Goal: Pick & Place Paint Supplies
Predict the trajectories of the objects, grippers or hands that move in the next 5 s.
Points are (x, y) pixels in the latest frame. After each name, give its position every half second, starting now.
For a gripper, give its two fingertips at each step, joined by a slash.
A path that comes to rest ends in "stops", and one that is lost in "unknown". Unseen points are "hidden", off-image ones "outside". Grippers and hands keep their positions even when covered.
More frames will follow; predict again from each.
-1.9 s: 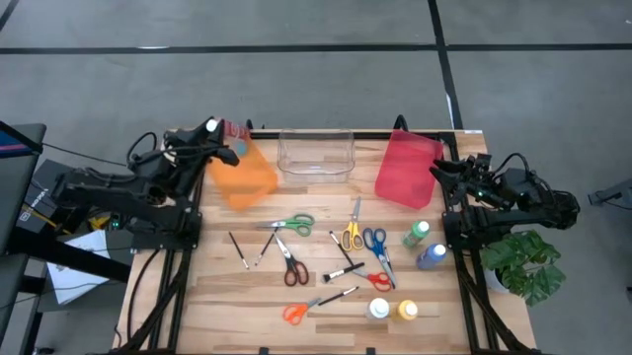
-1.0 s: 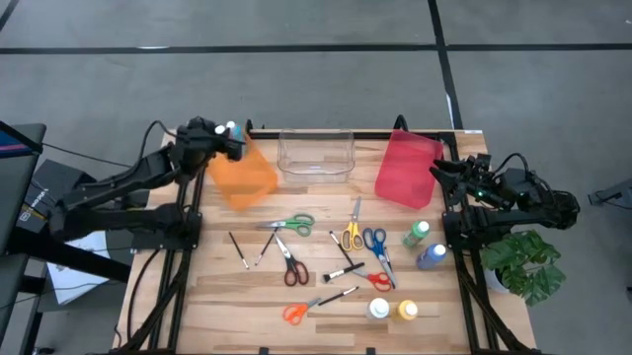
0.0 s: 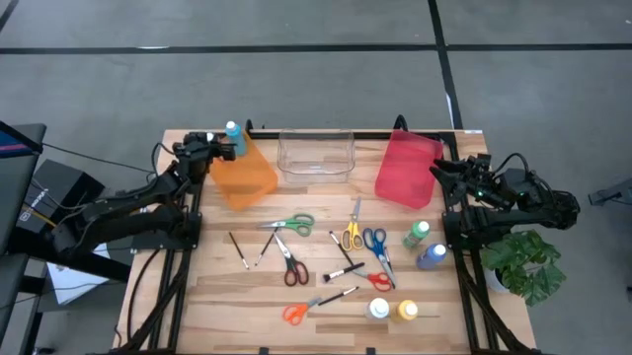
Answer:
robot's left gripper: (208, 133)/(215, 133) (215, 134)/(222, 134) (215, 133)/(222, 133) (212, 133)/(225, 134) (210, 131)/(231, 134) (214, 129)/(235, 133) (230, 129)/(249, 136) (237, 131)/(255, 141) (231, 129)/(249, 138) stops
robot's right gripper: (430, 167)/(434, 160) (431, 165)/(435, 158) (431, 165)/(435, 158) (431, 165)/(435, 158) (431, 165)/(435, 158) (429, 167)/(434, 160) (400, 189)/(406, 179) (411, 222)/(414, 206) (420, 235)/(424, 215) (420, 236)/(423, 218) (420, 232)/(422, 223)

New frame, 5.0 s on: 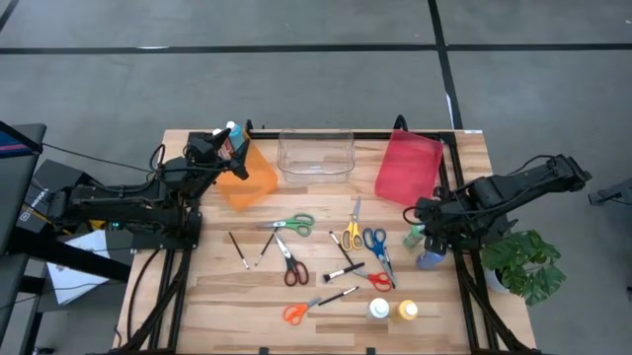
green paint bottle: (416, 235) (413, 237) (398, 228) (362, 201) (316, 180) (305, 189) (306, 196) (305, 198) stops
robot's left gripper: (231, 129)/(249, 138) (231, 129)/(249, 138) (232, 129)/(249, 138) (232, 129)/(249, 138) (216, 126)/(229, 136) (270, 162)/(278, 178) (300, 182)/(302, 201) (312, 191)/(313, 210) (313, 193)/(313, 207) stops
robot's right gripper: (420, 232)/(422, 223) (417, 232)/(418, 225) (408, 224)/(409, 217) (366, 195)/(367, 187) (314, 175)/(314, 167) (309, 183)/(308, 175) (310, 194)/(308, 185) (308, 195)/(307, 187) (307, 197)/(306, 187) (307, 197)/(305, 186) (309, 176)/(308, 166)

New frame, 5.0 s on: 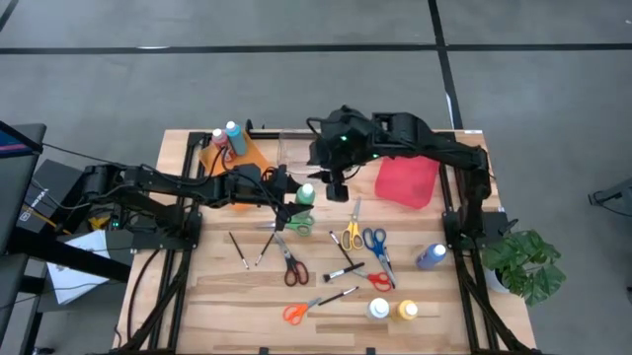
green paint bottle: (304, 201) (304, 201) (290, 177) (270, 152) (257, 150) (246, 148) stops
robot's left gripper: (313, 192)/(314, 205) (313, 191)/(314, 205) (311, 179)/(313, 193) (254, 132)/(265, 141) (236, 135)/(249, 139) (243, 139)/(256, 141) (240, 141)/(253, 142) (239, 141)/(252, 141) (239, 141)/(251, 141) (237, 142)/(254, 142) (235, 135)/(255, 140)
robot's right gripper: (309, 176)/(308, 166) (311, 192)/(311, 192) (323, 166)/(323, 166) (379, 154)/(379, 154) (385, 164)/(385, 164) stops

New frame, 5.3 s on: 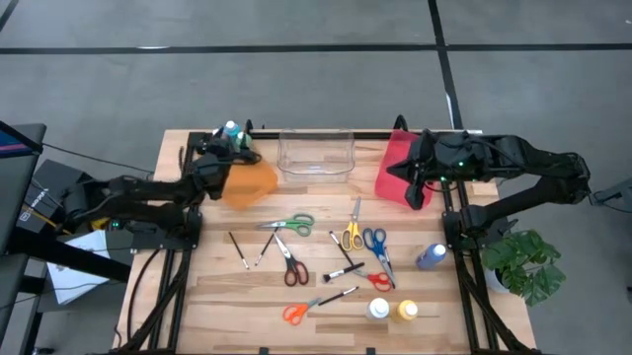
dark blue paint bottle: (431, 256) (431, 256) (431, 256) (431, 256) (429, 255) (420, 248) (388, 223) (347, 204) (329, 204) (328, 207) (327, 209)
robot's left gripper: (225, 129)/(245, 132) (220, 125)/(237, 131) (220, 126)/(236, 132) (220, 126)/(237, 132) (220, 126)/(237, 132) (233, 130)/(247, 140) (259, 142)/(269, 155) (291, 170)/(295, 189) (326, 189)/(325, 211) (340, 195)/(337, 216) (338, 198)/(336, 212)
robot's right gripper: (388, 172)/(388, 171) (419, 230)/(425, 217) (435, 250)/(443, 236) (432, 259)/(439, 246) (436, 257)/(439, 249) (431, 250)/(434, 243) (395, 220)/(397, 213) (348, 194)/(348, 186) (336, 200)/(335, 192) stops

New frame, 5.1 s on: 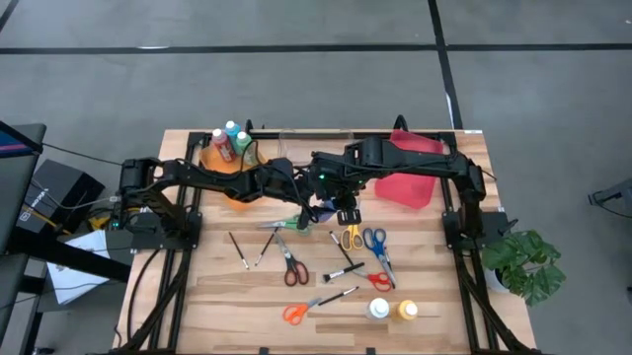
dark blue paint bottle: (327, 209) (327, 209) (294, 151) (252, 154) (257, 162) stops
robot's left gripper: (338, 197)/(336, 212) (337, 197)/(336, 211) (293, 134)/(301, 147) (245, 140)/(257, 147) (250, 149)/(263, 155) (252, 150)/(264, 155) (250, 149)/(262, 153) (248, 148)/(264, 154) (245, 145)/(264, 153) (268, 154)/(279, 172) (327, 214)/(327, 240)
robot's right gripper: (335, 203)/(333, 195) (337, 202)/(335, 185) (399, 156)/(401, 141) (420, 156)/(422, 146) (412, 158)/(415, 148) (413, 157)/(415, 148) (413, 157)/(415, 148) (413, 159)/(415, 150) (413, 159)/(415, 150) (413, 164)/(415, 154) (413, 169)/(414, 158)

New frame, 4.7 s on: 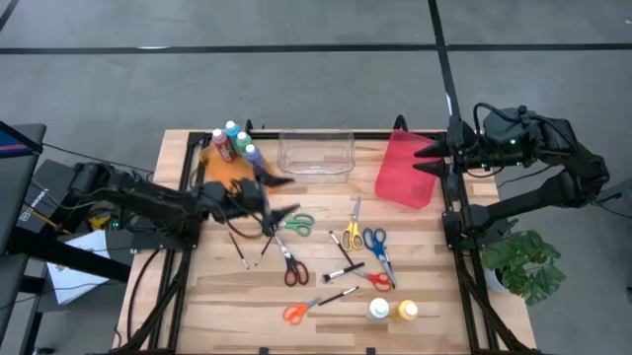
white paint bottle: (377, 309) (377, 309) (377, 309) (377, 309) (377, 309) (377, 309) (377, 309) (377, 309) (371, 288) (328, 227) (260, 172)
robot's left gripper: (295, 180)/(300, 203) (346, 231)/(345, 257) (380, 272)/(372, 298) (384, 290)/(375, 315) (388, 293)/(378, 319) (394, 303)/(383, 327) (392, 303)/(383, 320) (389, 308)/(384, 317) (386, 300)/(382, 308) (337, 199)/(340, 207) (242, 151)/(250, 154)
robot's right gripper: (413, 166)/(414, 155) (414, 172)/(414, 161) (414, 173)/(413, 162) (414, 175)/(414, 165) (415, 177)/(414, 166) (415, 177)/(415, 167) (416, 179)/(415, 168) (416, 179)/(415, 168) (415, 178)/(415, 168) (416, 178)/(415, 167) (415, 172)/(415, 161)

